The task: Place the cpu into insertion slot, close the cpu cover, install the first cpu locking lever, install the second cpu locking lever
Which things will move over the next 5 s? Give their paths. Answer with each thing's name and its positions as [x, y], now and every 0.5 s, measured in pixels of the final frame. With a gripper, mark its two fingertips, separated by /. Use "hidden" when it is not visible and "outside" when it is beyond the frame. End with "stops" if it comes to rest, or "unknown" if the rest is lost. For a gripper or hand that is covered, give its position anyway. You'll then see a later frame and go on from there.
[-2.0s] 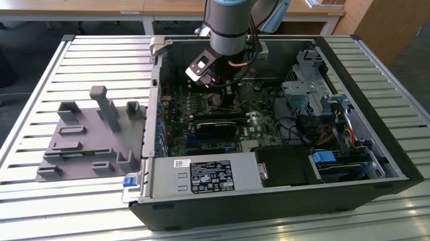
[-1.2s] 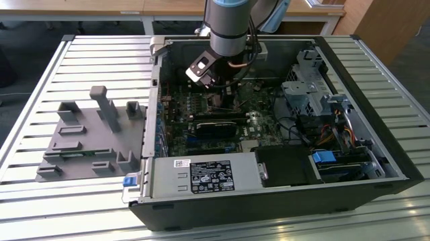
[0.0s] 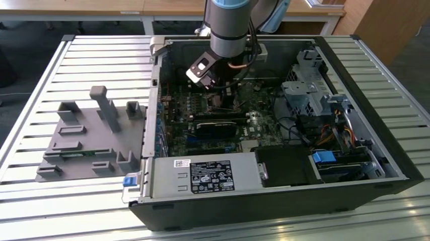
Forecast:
gripper: [223, 112]/[221, 100] [223, 113]/[221, 101] [223, 113]/[221, 101] [224, 114]/[221, 100] [224, 113]/[221, 99] [224, 112]/[222, 98] [224, 108]/[222, 97] [223, 105]/[223, 100] stops

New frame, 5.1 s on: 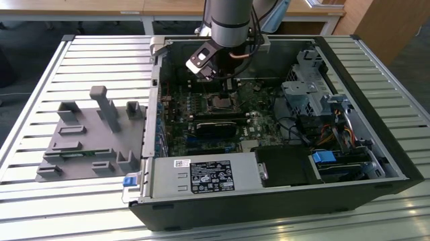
gripper: [223, 102]/[223, 101] [223, 101]/[223, 101] [223, 101]/[223, 101] [224, 99]/[224, 99] [224, 95]/[224, 95] [225, 89]/[225, 89] [225, 89]/[225, 89] [226, 89]/[226, 89] stops

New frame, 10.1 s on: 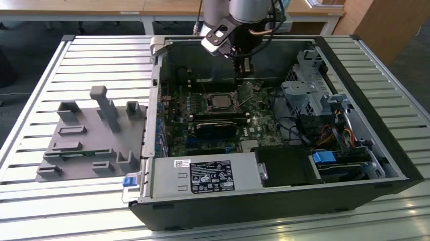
gripper: [237, 89]/[237, 89] [238, 89]/[238, 89] [240, 89]/[240, 89] [241, 89]/[241, 88] [244, 89]/[244, 89] [245, 89]/[245, 89] [247, 90]/[247, 89] [249, 90]/[249, 90] [251, 90]/[251, 90] [252, 90]/[252, 89] [254, 89]/[254, 89]

